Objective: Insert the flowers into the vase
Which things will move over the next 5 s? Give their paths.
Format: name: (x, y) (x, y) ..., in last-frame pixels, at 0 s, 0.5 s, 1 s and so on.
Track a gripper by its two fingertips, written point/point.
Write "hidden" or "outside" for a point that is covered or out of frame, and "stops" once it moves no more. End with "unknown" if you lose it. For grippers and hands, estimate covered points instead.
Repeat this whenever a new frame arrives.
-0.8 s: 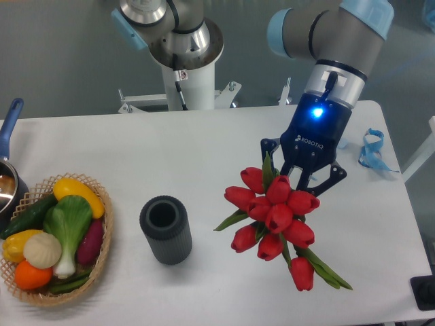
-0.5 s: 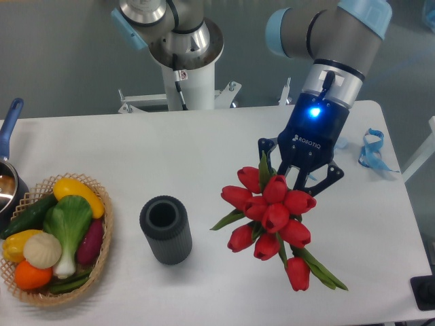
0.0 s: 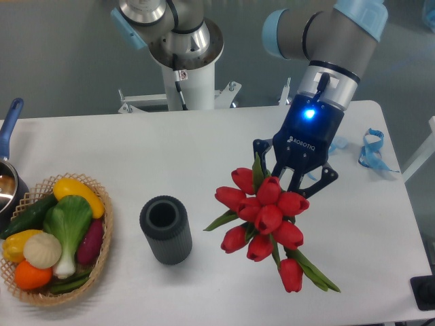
red tulip bouquet: (268, 221) (233, 217) (179, 181) (137, 157) (123, 159) (125, 174) (130, 187) (147, 199) (157, 205) (158, 210) (158, 212)
gripper: (279, 217)/(263, 210) (246, 220)/(231, 210) (193, 199)/(181, 186) (146, 166)/(136, 152) (135, 181)/(126, 167) (133, 194)/(124, 180) (136, 200)/(129, 187) (156, 211)/(148, 199) (168, 217)/(158, 203) (172, 224)/(152, 196) (193, 232)/(167, 200)

